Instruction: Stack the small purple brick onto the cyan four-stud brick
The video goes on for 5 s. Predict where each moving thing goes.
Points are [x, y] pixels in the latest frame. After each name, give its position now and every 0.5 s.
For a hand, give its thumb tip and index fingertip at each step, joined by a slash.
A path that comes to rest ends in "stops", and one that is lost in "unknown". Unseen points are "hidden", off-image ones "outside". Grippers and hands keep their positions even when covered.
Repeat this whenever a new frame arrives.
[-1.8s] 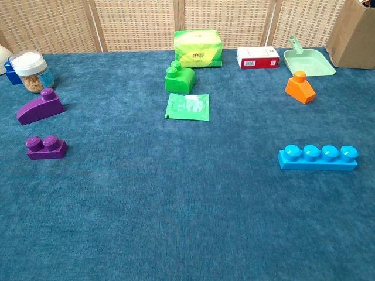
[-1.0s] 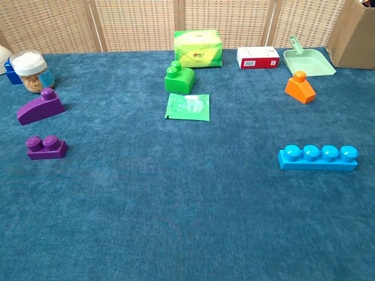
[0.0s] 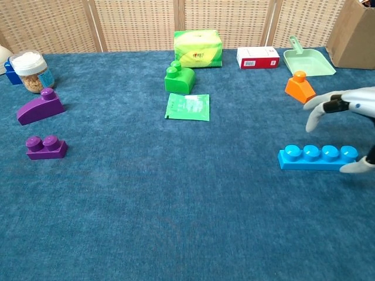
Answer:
cyan four-stud brick: [318, 159] [318, 159] [318, 159] [317, 161] [309, 158] [285, 147] [242, 135] [197, 135] [177, 140] [164, 143] [148, 154]
right robot hand: [342, 170]/[309, 130] [335, 171]/[308, 137] [330, 172]/[309, 144] [325, 173]/[311, 150] [317, 169]/[304, 147] [295, 158]/[281, 136] [254, 144]/[238, 123] [211, 142]/[192, 123] [193, 145]/[174, 128] [181, 148]/[161, 131] [168, 157]/[145, 141]

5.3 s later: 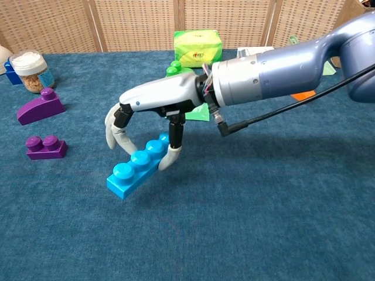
cyan four-stud brick: [140, 167] [137, 174] [138, 170] [142, 173] stops
right robot hand: [161, 169]/[137, 154] [156, 176]/[133, 163] [155, 172]/[134, 159] [163, 162]/[129, 150] [179, 130]/[143, 113] [216, 74]/[186, 51] [275, 22]/[252, 3] [332, 1]/[311, 0] outside outside outside

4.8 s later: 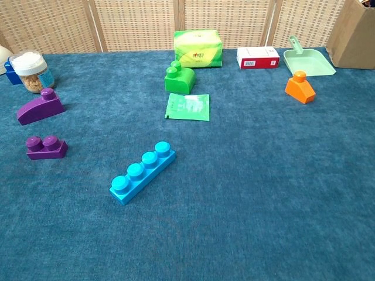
small purple two-stud brick: [47, 149] [47, 149] [47, 149] [47, 149] [47, 149] [47, 149] [47, 149] [47, 148] [47, 142] [52, 127] [62, 120]
left robot hand: outside outside outside [9, 156]/[30, 117] [22, 158]/[42, 122] [37, 161]/[53, 130] [44, 159]/[55, 135] [47, 158]/[55, 138] [45, 152]/[57, 135] [47, 138]/[62, 120] [53, 131]/[74, 116]

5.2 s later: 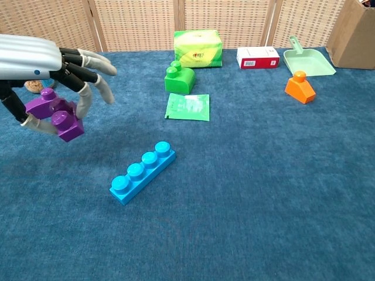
cyan four-stud brick: [142, 173] [142, 173] [142, 173] [142, 173] [142, 173] [143, 174] [145, 173] [150, 167] [155, 159] [157, 156] [157, 155]
small purple two-stud brick: [67, 120] [84, 133] [93, 148] [101, 162] [109, 168] [119, 170] [123, 170] [129, 167] [135, 160] [142, 157] [145, 156]
left robot hand: [57, 131]/[80, 117] [70, 142]/[97, 132] [79, 157]/[106, 150] [88, 168]/[114, 166] [97, 171]/[122, 173] [106, 173]/[131, 175] [111, 174]/[135, 176] [117, 169]/[141, 172] [123, 162]/[147, 165] [130, 153]/[162, 156] [137, 131]/[176, 127]

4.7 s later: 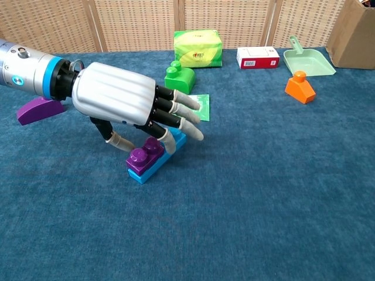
left robot hand: [133, 149]/[172, 152] [139, 119]/[179, 110] [135, 118]/[183, 97] [138, 126]/[180, 108] [146, 144]/[188, 117] [153, 159]/[192, 127] [162, 172]/[200, 138] [170, 179]/[206, 144] [170, 180]/[206, 145] [178, 177]/[215, 141] [182, 178]/[219, 141]

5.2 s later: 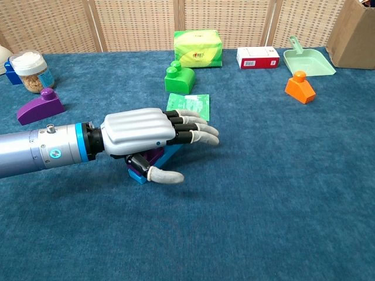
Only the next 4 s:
left robot hand: [182, 179]/[217, 142] [177, 178]/[211, 143] [182, 165]/[216, 128] [177, 128]/[212, 93] [111, 66]/[142, 35] [7, 43]/[40, 16] outside outside outside

